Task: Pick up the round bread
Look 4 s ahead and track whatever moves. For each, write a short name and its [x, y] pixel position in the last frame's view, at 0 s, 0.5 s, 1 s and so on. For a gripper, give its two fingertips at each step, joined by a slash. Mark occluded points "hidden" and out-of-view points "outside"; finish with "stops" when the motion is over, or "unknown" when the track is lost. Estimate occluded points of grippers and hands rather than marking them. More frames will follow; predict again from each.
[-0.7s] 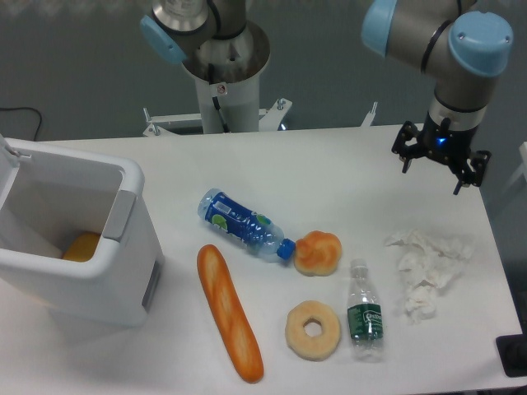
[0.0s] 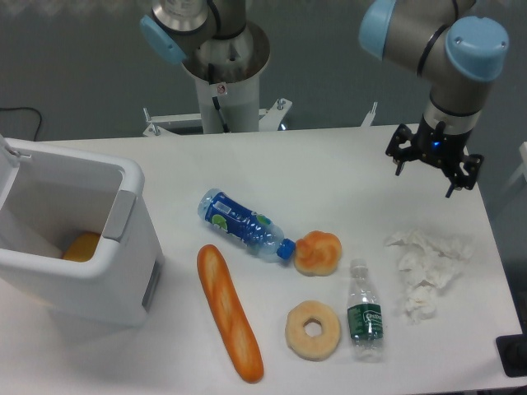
round bread roll: [318, 253] [318, 253] [318, 253] [318, 253] [318, 253] [317, 253] [320, 254] [328, 254] [361, 252]
gripper: [448, 192]/[402, 173] [421, 206]/[377, 186] [364, 224]/[323, 205] [349, 238]/[312, 219] [344, 243]/[313, 226] [344, 249]/[316, 235] [333, 244]/[325, 241] [340, 243]/[338, 242] [373, 239]/[373, 239]

